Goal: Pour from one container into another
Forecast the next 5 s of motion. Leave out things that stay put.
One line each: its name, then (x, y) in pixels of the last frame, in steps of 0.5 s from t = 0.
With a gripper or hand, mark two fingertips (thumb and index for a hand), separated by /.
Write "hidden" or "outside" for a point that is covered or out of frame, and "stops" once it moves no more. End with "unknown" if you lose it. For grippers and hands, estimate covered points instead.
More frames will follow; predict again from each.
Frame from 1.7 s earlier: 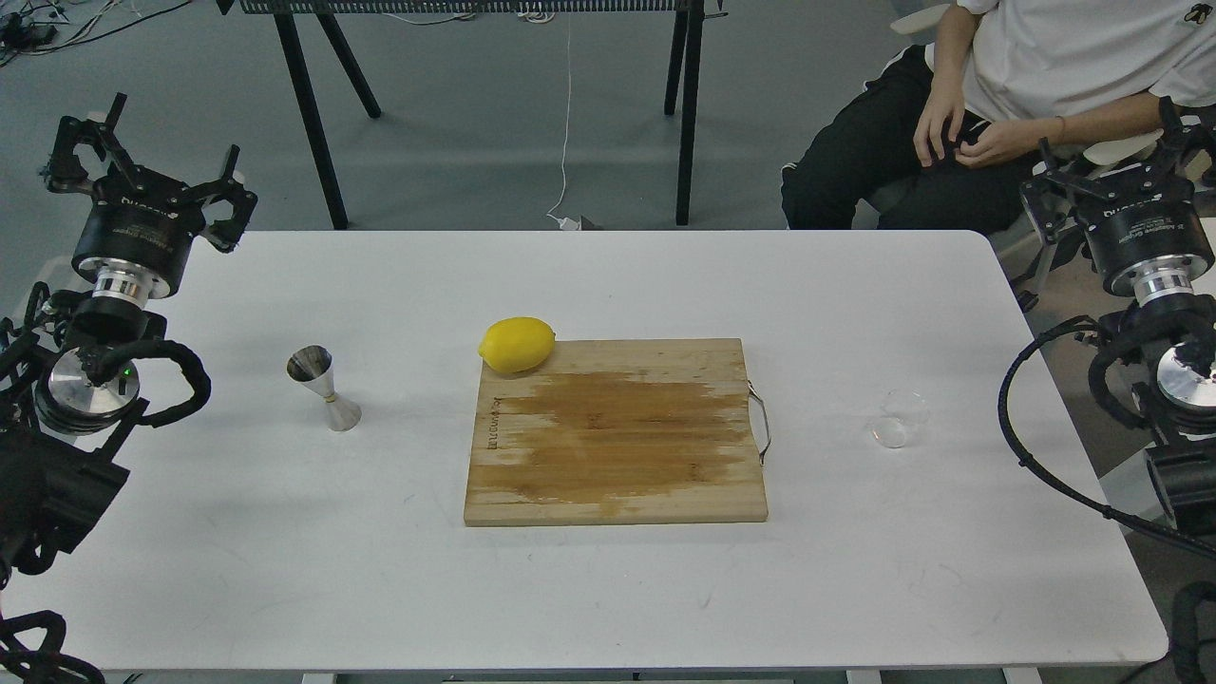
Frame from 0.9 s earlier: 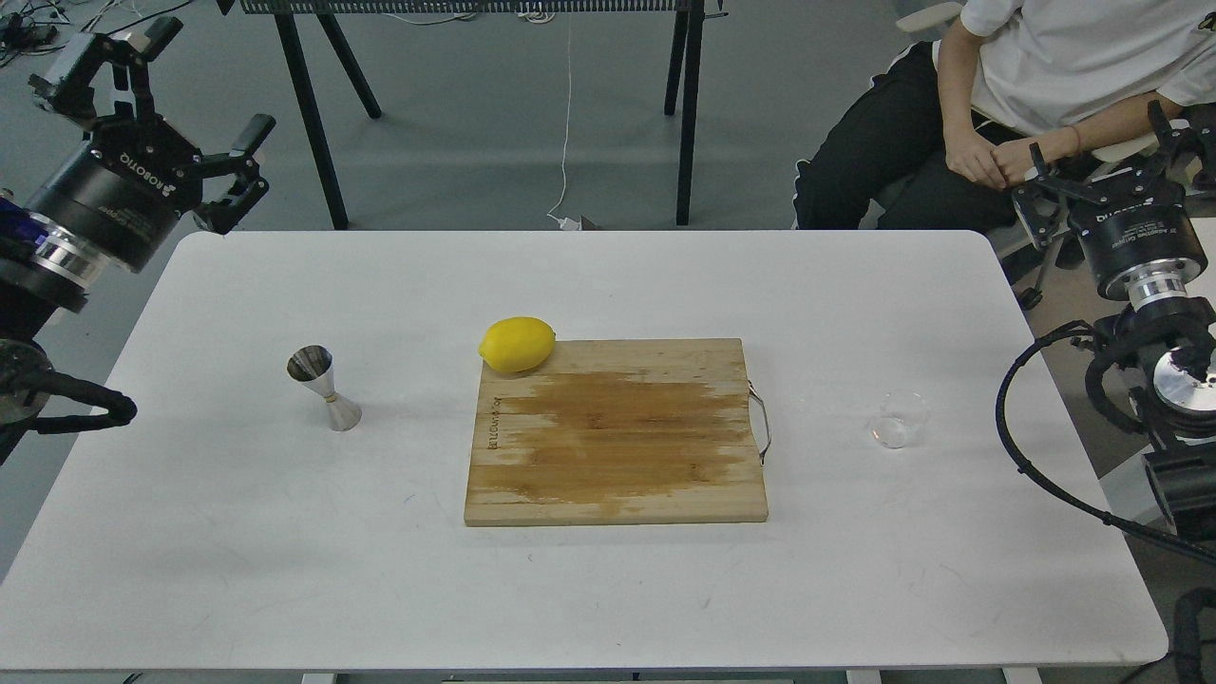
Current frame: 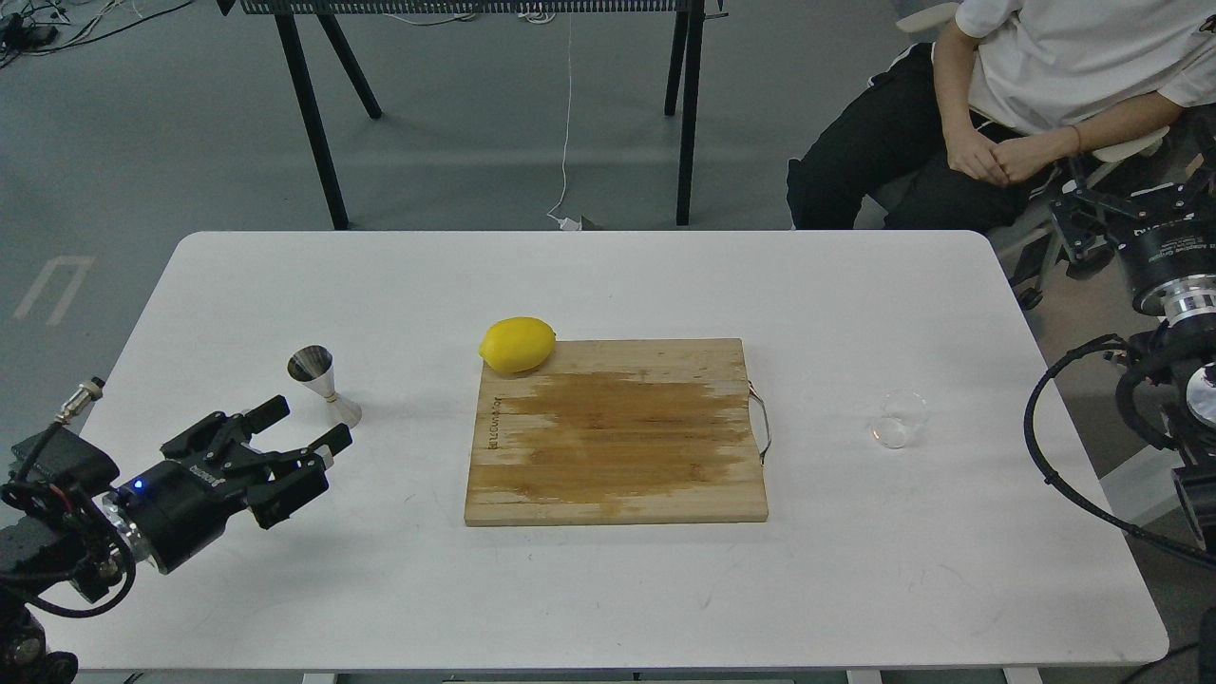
steel jigger: (323, 386) (323, 386) (323, 386) (324, 386) (333, 374) (421, 306) (534, 285) (609, 360) (633, 378) stops
robot's left gripper: (345, 448)/(287, 418) (344, 444)/(291, 418) (355, 406)/(307, 389) (347, 383)/(326, 378) (357, 390)/(351, 388) (428, 273)/(424, 271) (608, 329)/(605, 325) (616, 377)/(612, 373) (647, 397)/(641, 391) stops
robot's right gripper: (1195, 122)/(1081, 157) (1188, 138)/(1076, 171) (1181, 149)/(1071, 182) (1180, 158)/(1071, 192) (1174, 160)/(1066, 196) outside/(1110, 217) outside/(1133, 239) outside/(1160, 230) stops

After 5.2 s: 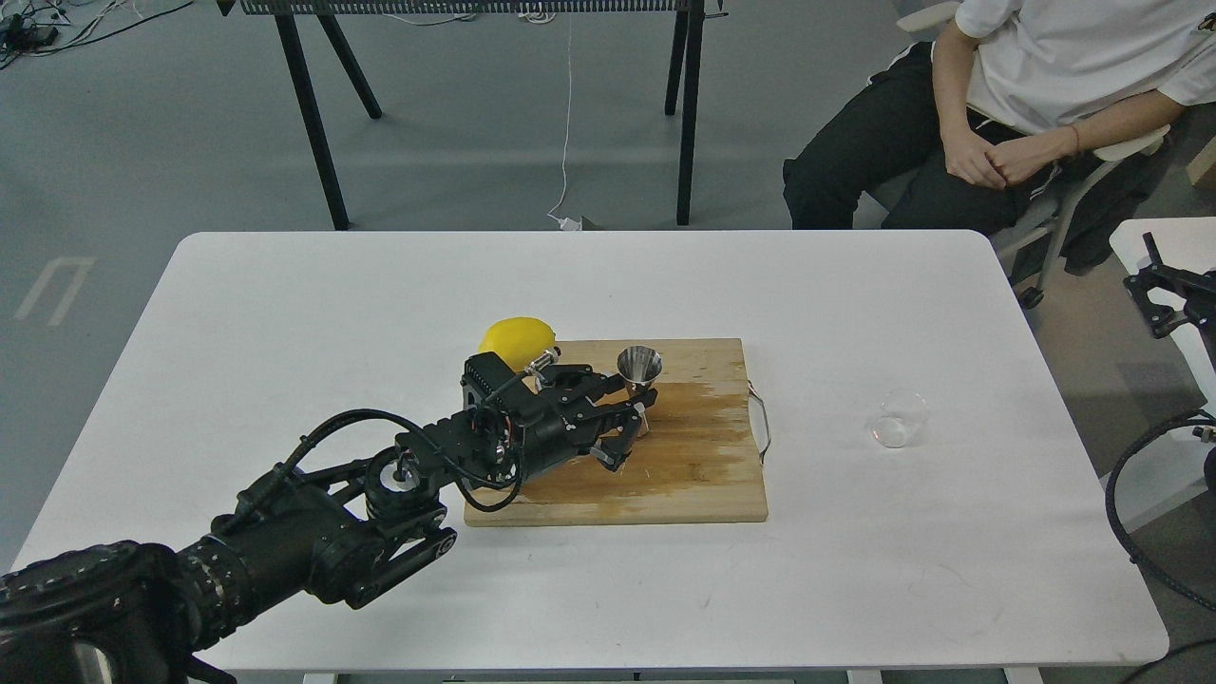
small clear glass cup: (899, 420) (899, 420) (899, 420) (899, 420) (899, 420) (899, 420) (899, 420) (899, 420) (894, 414) (885, 403) (876, 393)
human hand on the right: (996, 148)/(986, 160) (996, 148)/(986, 160) (996, 148)/(986, 160) (996, 148)/(987, 160) (1001, 143)/(992, 159) (1019, 118)/(1000, 143) outside outside outside outside outside
robot's left gripper: (655, 401)/(636, 381) (660, 410)/(625, 373) (648, 414)/(603, 360) (595, 273)/(550, 245) (249, 10)/(314, 87) (212, 93)/(302, 148) (213, 101)/(303, 155) (216, 107)/(303, 162) (215, 101)/(302, 158) (214, 100)/(301, 156) (204, 96)/(291, 154)
robot's right gripper: outside/(1158, 232) outside/(1158, 232) outside/(1154, 233) outside/(1145, 262) outside/(1122, 282) (1125, 325)/(1026, 339) (978, 416)/(899, 430) (947, 431)/(873, 442) (934, 410)/(866, 419) (913, 412)/(872, 417) (885, 386)/(855, 390)

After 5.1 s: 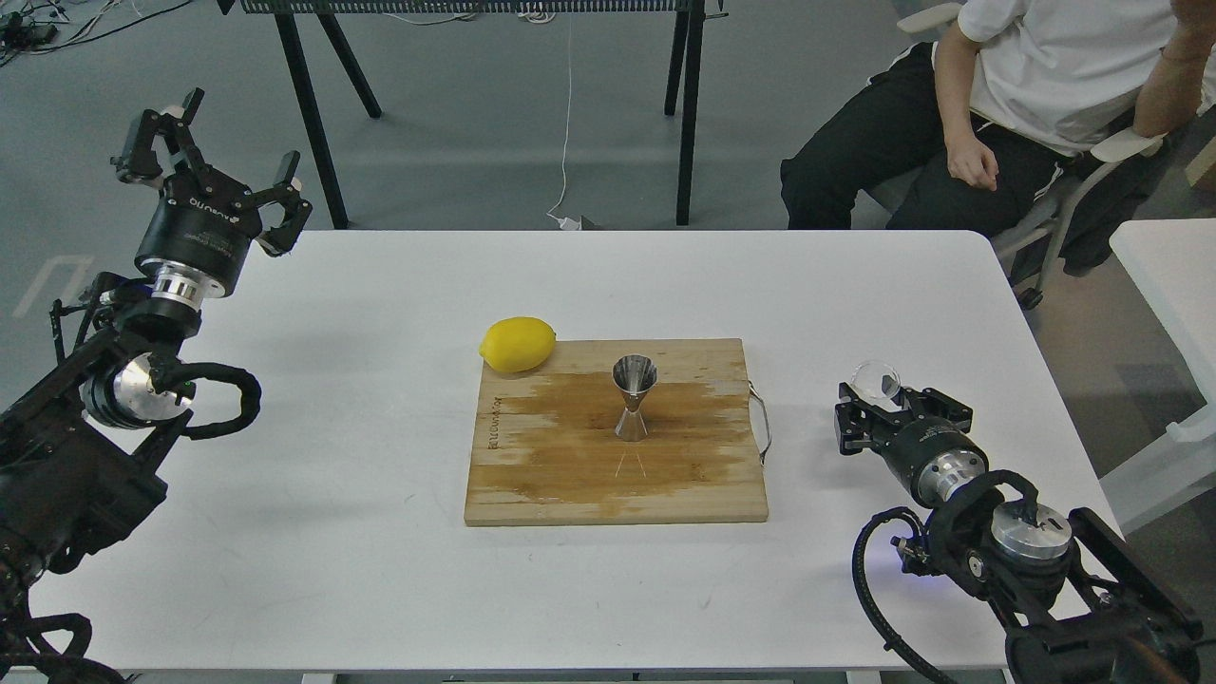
small clear glass cup: (874, 391) (781, 305) (726, 303) (682, 313) (670, 319) (660, 323) (652, 325) (645, 329) stops
robot's right gripper: (876, 371)/(846, 376) (782, 270)/(754, 288) (728, 280)/(707, 304) (687, 286)/(669, 313) (677, 289)/(664, 316) (667, 291)/(658, 319) (652, 295)/(646, 322) (646, 297)/(645, 324) stops

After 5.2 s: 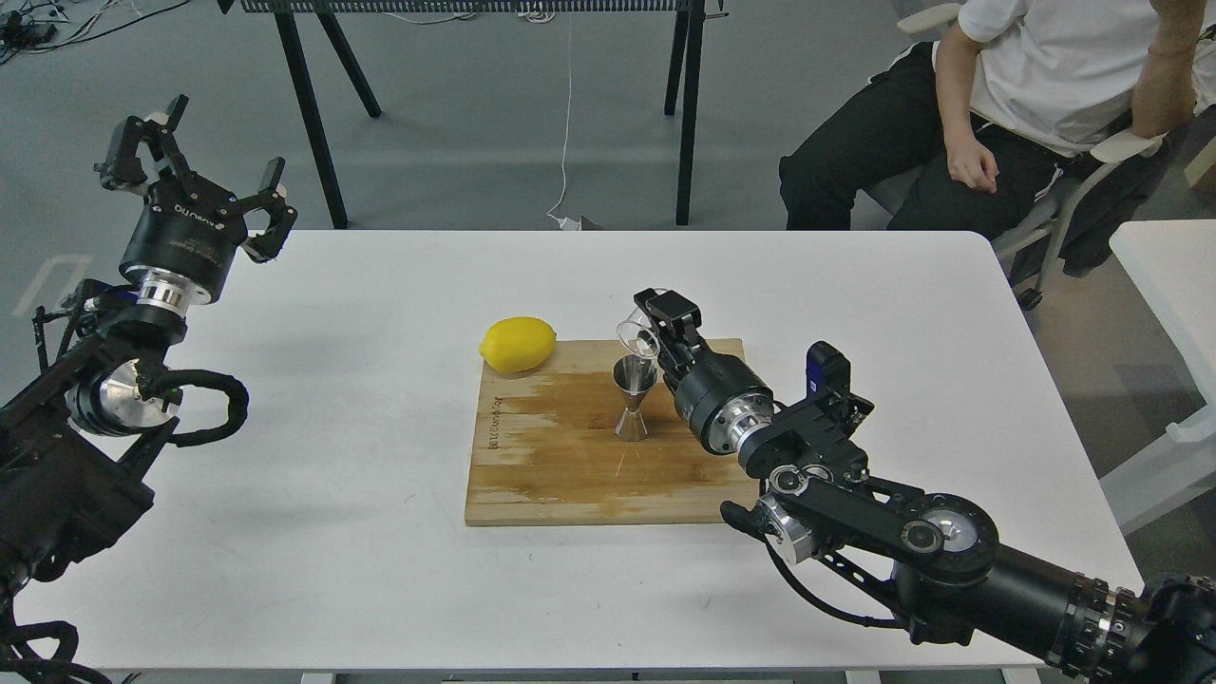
small clear glass cup: (644, 332) (642, 326) (636, 319) (637, 314) (635, 311) (711, 283) (836, 311) (882, 372) (881, 402) (886, 405) (890, 409)
robot's right gripper: (644, 298)/(649, 321) (635, 295)/(642, 316) (627, 297)/(637, 316) (627, 302)/(638, 316) (618, 297)/(630, 308) (716, 229)/(715, 253) (866, 290)/(842, 309) (903, 378)/(877, 387) (894, 390)/(855, 401) (901, 394)/(864, 402) (914, 407)/(862, 418)

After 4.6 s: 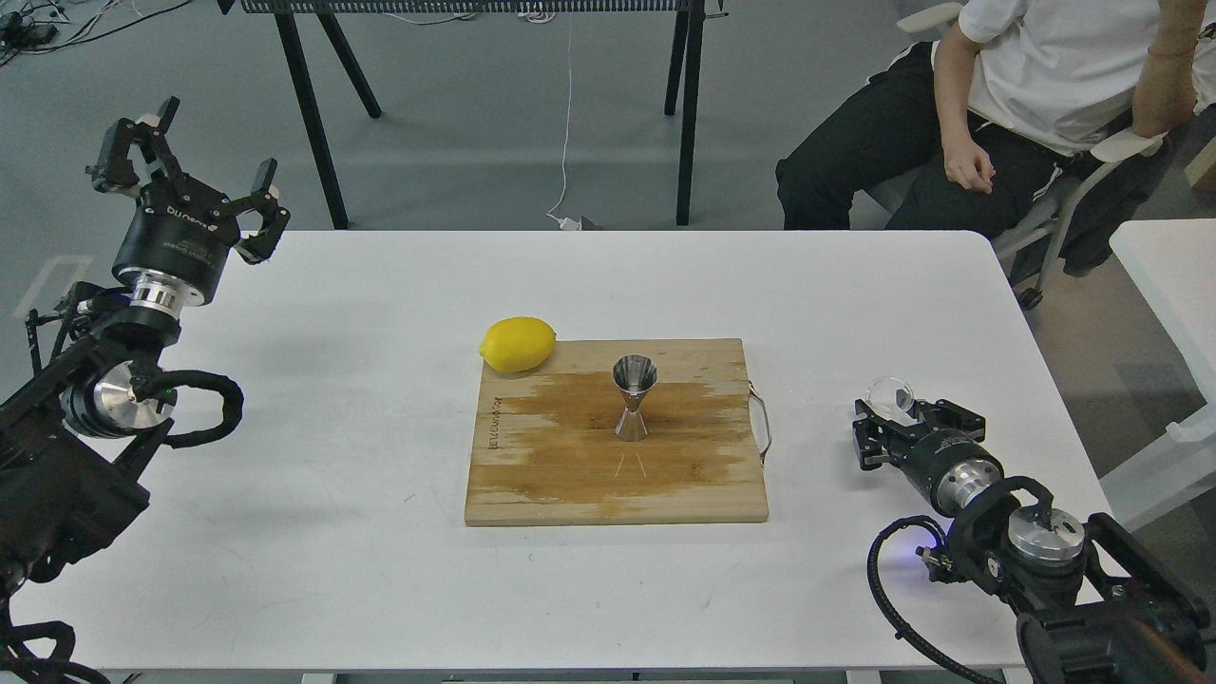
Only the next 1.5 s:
robot's right gripper: (897, 397)/(869, 404) (915, 403)/(861, 415) (926, 376)/(856, 392) (987, 198)/(899, 232)

